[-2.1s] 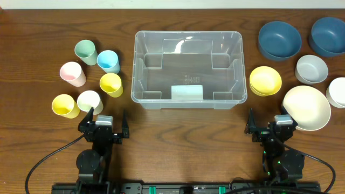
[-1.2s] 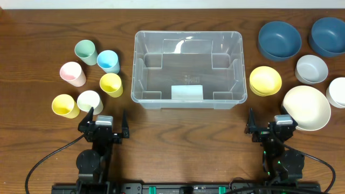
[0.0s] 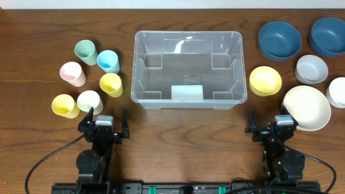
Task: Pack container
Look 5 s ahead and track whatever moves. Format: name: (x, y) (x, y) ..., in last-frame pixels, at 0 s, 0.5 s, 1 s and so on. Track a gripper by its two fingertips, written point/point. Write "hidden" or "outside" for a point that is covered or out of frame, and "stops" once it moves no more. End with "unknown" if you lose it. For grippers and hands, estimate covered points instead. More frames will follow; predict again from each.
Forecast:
large cream bowl: (306, 108) (306, 108) (306, 108) (306, 108) (306, 108) (306, 108) (306, 108) (307, 114) (306, 120) (304, 91) (259, 57)
robot's right gripper: (250, 107)/(281, 106) (252, 106)/(283, 103) (271, 103)/(311, 99) (254, 107)/(287, 105) (282, 93)/(313, 107) (281, 89)/(308, 100) (277, 102)/(291, 107) (284, 106)/(287, 108) (286, 108)/(286, 108) (294, 82)/(294, 82) (223, 65)/(223, 65)

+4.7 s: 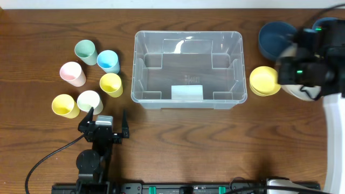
large cream bowl: (303, 72) (230, 47) (215, 54) (212, 55) (209, 62) (208, 66) (208, 66) (208, 66) (208, 65) (209, 63) (209, 61)
robot's right gripper: (278, 68)/(278, 68) (206, 66)/(206, 66) (195, 68)/(195, 68) (193, 68)/(193, 68) (191, 71)/(195, 67) (190, 73)/(192, 71) (179, 82)/(179, 82) (183, 82)/(184, 82) (188, 78)/(188, 77) (187, 76)/(188, 75) (192, 40)/(205, 31)

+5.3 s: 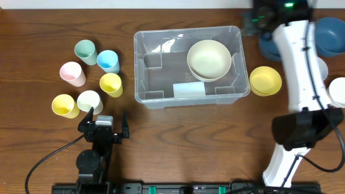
dark blue bowl: (279, 41) (279, 41) (280, 43) (288, 49) (300, 36) hidden hidden (214, 46) (211, 53) (210, 57) (210, 57)
small grey bowl: (312, 70) (312, 70) (313, 70) (316, 73) hidden (317, 75) stops
robot's right gripper: (249, 25)/(266, 23) (265, 37)/(278, 38) (259, 50)/(267, 50) (266, 51)/(266, 51) (276, 34)/(276, 34) (232, 18)/(232, 18) (198, 48)/(198, 48) (195, 54)/(195, 54) (192, 59)/(192, 59) (187, 63)/(198, 57) (237, 16)/(256, 12)

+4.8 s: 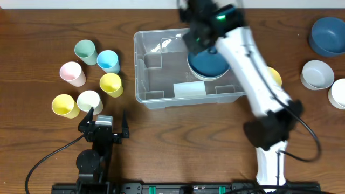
dark blue bowl: (329, 37) (329, 37) (329, 37) (332, 34) (333, 33) (333, 33) (333, 33) (333, 33) (333, 33) (339, 40) (338, 44)
robot's right gripper: (194, 41)/(208, 34) (289, 15)/(309, 17) (318, 31)/(337, 34) (311, 50)/(326, 51) (305, 48)/(320, 48) (308, 38)/(327, 34) (325, 40)/(339, 38) (321, 45)/(337, 43) (322, 45)/(332, 44) (325, 44)/(327, 44) (324, 44)/(324, 44)

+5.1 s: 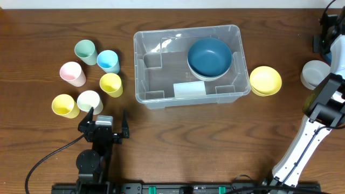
dark blue bowl: (338, 45) (330, 40) hidden hidden (211, 30) (207, 41) (210, 48) (212, 53) (212, 56) stops
robot's right gripper: (324, 44)/(324, 44) (312, 38)/(312, 38) outside (215, 15)/(215, 15) (196, 49)/(196, 49) (191, 59)/(191, 59) (193, 64)/(193, 64) (192, 64)/(204, 56) (190, 57)/(204, 48) (229, 40)/(247, 35) (269, 56)/(288, 59)

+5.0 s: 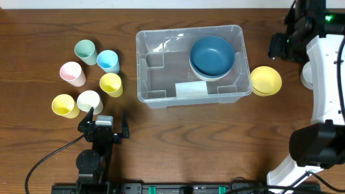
small yellow bowl: (265, 81) (265, 81) (265, 81) (266, 81) (270, 80) (277, 80) (274, 70) (240, 50) (212, 33) hidden hidden
robot's right gripper: (269, 56)/(288, 59) (258, 71)/(273, 75) (259, 64)/(270, 67) (255, 68)/(266, 74) (254, 71)/(259, 74) (263, 73)/(263, 73) (275, 53)/(275, 53) (246, 31)/(246, 31) (186, 42)/(186, 42) (159, 60)/(159, 60) (156, 62)/(156, 62)

